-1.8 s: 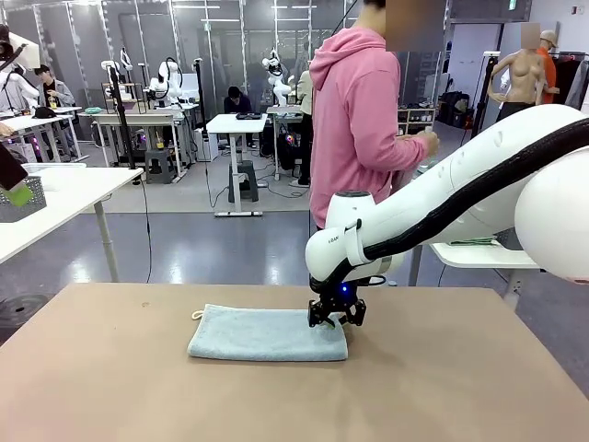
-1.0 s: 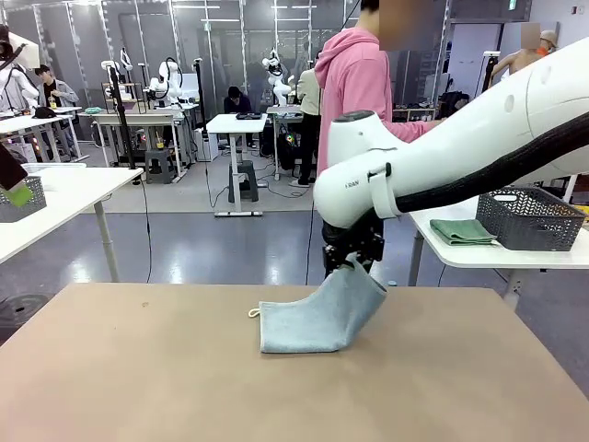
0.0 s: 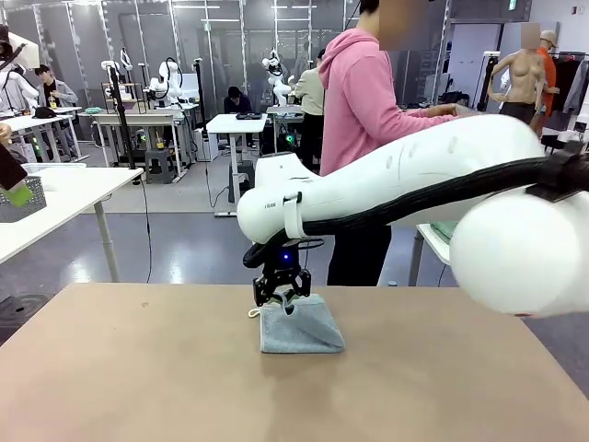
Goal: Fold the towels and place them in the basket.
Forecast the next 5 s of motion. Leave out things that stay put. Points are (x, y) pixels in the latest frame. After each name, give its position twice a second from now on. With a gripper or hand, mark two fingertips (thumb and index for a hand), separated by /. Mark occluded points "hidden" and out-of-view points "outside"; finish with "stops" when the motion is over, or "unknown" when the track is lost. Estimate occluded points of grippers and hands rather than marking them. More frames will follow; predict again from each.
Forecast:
grey towel: (471, 118) hidden hidden hidden hidden hidden hidden hidden (425, 191) (426, 187) (427, 181)
hand on the left: (474, 112)/(482, 116) outside outside outside outside outside outside outside (427, 194)/(433, 202) (427, 196)/(430, 204) (426, 200)/(425, 209)
hand on the right: (452, 106)/(459, 110) outside outside outside outside outside outside outside (415, 167)/(422, 169) (417, 164)/(425, 167) (421, 160)/(430, 163)
robot's right gripper: (286, 310)/(286, 310) (289, 308)/(266, 312) (291, 303)/(259, 306) (295, 298)/(259, 300) (293, 299)/(257, 302) (293, 299)/(257, 302) (315, 296)/(279, 292) (345, 317)/(314, 303) (345, 329)/(318, 313) (339, 329)/(314, 312) (324, 329)/(310, 318)

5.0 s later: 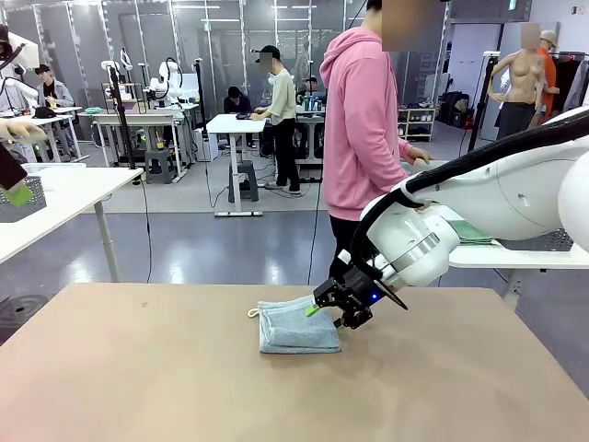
light blue towel: (298, 326) (289, 327) (283, 327) (279, 327) (291, 327) (338, 332) (406, 340) (465, 348) (480, 352) stops
grey towel: (427, 181) (428, 184) hidden hidden hidden (426, 197) (424, 198) (422, 202) (424, 203) (461, 207) (464, 224)
hand on the left: (426, 200)/(425, 209) outside outside outside outside (440, 196)/(439, 204) (430, 196)/(430, 204) (430, 198)/(435, 204) (439, 194)/(437, 203) (479, 204)/(477, 215) (469, 227)/(467, 239)
hand on the right: (421, 160)/(430, 163) (427, 170)/(436, 171) (425, 172)/(433, 173) (421, 173)/(430, 175) outside outside outside outside outside outside outside
robot's right gripper: (324, 329)/(310, 318) (320, 332)/(309, 324) (310, 330)/(309, 328) (308, 329)/(307, 328) (310, 328)/(309, 327) (354, 325)/(353, 324) (441, 341)/(439, 340) (503, 351)/(498, 350) (545, 343)/(506, 333) (556, 325)/(513, 319) (558, 325)/(514, 320)

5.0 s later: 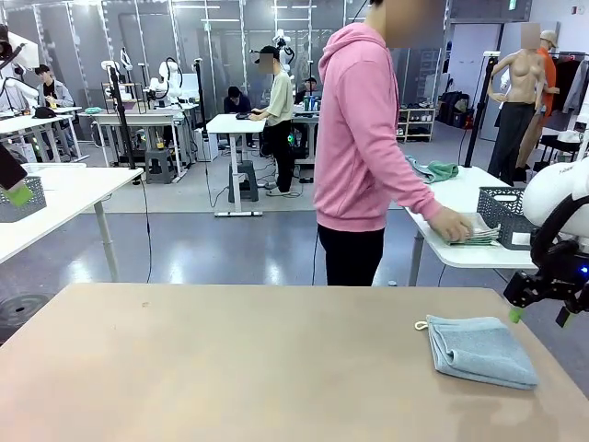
light blue towel: (416, 170) (416, 170) (416, 171) (416, 171) (423, 154) (353, 209) (265, 239) (263, 259) (275, 283) (259, 379) (257, 355)
hand on the left: (469, 227)/(467, 239) (420, 232)/(413, 241) (394, 232)/(383, 241) (400, 225)/(387, 235) (356, 232)/(348, 241) (306, 211)/(301, 222) (252, 210)/(247, 219) (216, 205)/(208, 216) (187, 175)/(170, 192) (211, 313)/(208, 330) (208, 297)/(208, 313)
hand on the right: outside outside outside (410, 163)/(419, 164) (430, 131)/(437, 135) (347, 173)/(356, 177) (290, 209)/(293, 218) (316, 207)/(318, 217) (357, 179)/(364, 190) (331, 316)/(333, 331) (323, 301)/(326, 314)
robot's left gripper: (22, 198)/outside (22, 198)/outside (22, 198)/outside outside outside outside outside stops
robot's right gripper: (558, 325)/(514, 320) (558, 326)/(514, 320) (558, 326)/(514, 320) (564, 272)/(522, 271) outside/(552, 158) outside/(553, 125) outside/(562, 120) stops

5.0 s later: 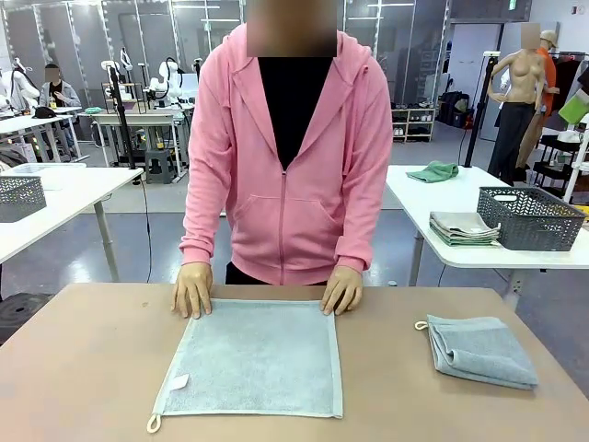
green towel: (434, 172) (434, 172) (434, 172) (434, 172) (434, 172) hidden hidden hidden (427, 172) (412, 189) (438, 175)
hand on the left: (208, 297)/(208, 313) (210, 270)/(209, 282) (205, 262)/(202, 273) (270, 276)/(263, 287) (345, 258)/(336, 267) (396, 237)/(386, 244) outside outside (434, 154)/(435, 163) (408, 185)/(403, 197) (437, 161)/(433, 173)
hand on the right: (323, 301)/(326, 314) (350, 265)/(365, 279) (350, 236)/(357, 247) (362, 211)/(369, 220) (391, 175)/(399, 176) outside outside outside outside (394, 169)/(396, 178) (417, 143)/(421, 151)
robot's left gripper: outside outside outside outside (27, 234)/(36, 190) (85, 340)/(100, 290) (98, 358)/(111, 309) (107, 361)/(123, 312) (129, 385)/(145, 337) (159, 395)/(169, 351) (166, 418)/(174, 375)
robot's right gripper: outside/(562, 118) outside/(562, 118) outside/(562, 118) (587, 109)/(553, 125) (467, 181)/(468, 220) (404, 275)/(411, 319) (400, 304)/(406, 350) (388, 301)/(395, 347) (354, 322)/(359, 371) (341, 356)/(344, 403) (338, 375)/(337, 421)

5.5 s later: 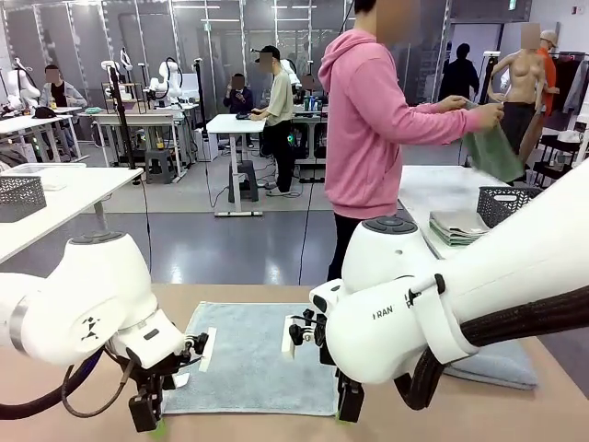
green towel: (491, 146) (453, 194) (433, 199) (434, 197) (436, 196) (436, 198) (436, 197) (432, 193) hidden hidden hidden
hand on the left: (501, 108)/(501, 118) (448, 188)/(444, 200) (427, 194)/(421, 204) (459, 183)/(451, 194) (466, 187)/(460, 198) (455, 199)/(454, 209) (442, 195)/(438, 205) outside outside outside outside
hand on the right: (461, 99)/(467, 104) outside outside outside outside outside (422, 174)/(427, 181) outside (411, 146)/(419, 149) outside outside
robot's left gripper: (159, 434)/(171, 391) (157, 437)/(168, 394) (156, 437)/(167, 394) (162, 423)/(166, 406) (164, 416)/(166, 408) (164, 415)/(165, 410) (174, 389)/(174, 385) (171, 349)/(172, 345) (168, 339)/(169, 335) (186, 322)/(186, 319) (190, 320)/(191, 317)
robot's right gripper: (341, 381)/(340, 426) (337, 386)/(336, 430) (334, 391)/(333, 434) (333, 412)/(333, 427) (332, 402)/(332, 420) (331, 408)/(331, 411) (333, 399)/(333, 402) (334, 356)/(334, 359) (331, 331)/(330, 334) (328, 320)/(327, 322) (325, 317)/(324, 318)

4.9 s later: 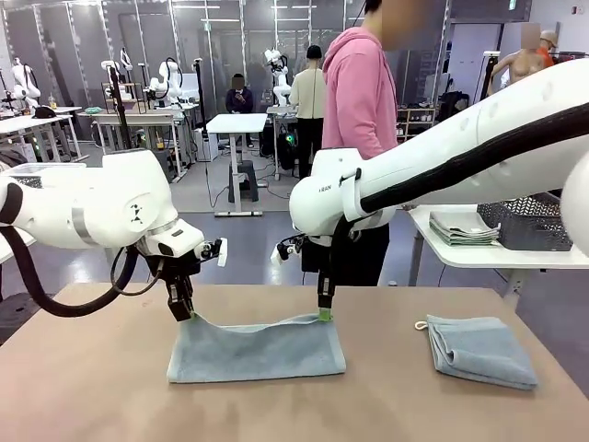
robot's left gripper: (189, 321)/(190, 318) (188, 323)/(188, 320) (187, 324)/(187, 321) (185, 320)/(186, 318) (191, 322)/(192, 320) (188, 329)/(192, 310) (184, 328)/(188, 298) (184, 331)/(188, 299) (174, 324)/(173, 295) (136, 284)/(123, 257) (93, 248)/(75, 220)
robot's right gripper: (325, 317)/(325, 319) (328, 315)/(327, 316) (326, 314)/(326, 315) (327, 318)/(326, 319) (325, 322)/(324, 324) (324, 306)/(319, 323) (328, 301)/(322, 322) (328, 302)/(322, 323) (329, 299)/(321, 322) (337, 301)/(311, 317) (343, 325)/(311, 339)

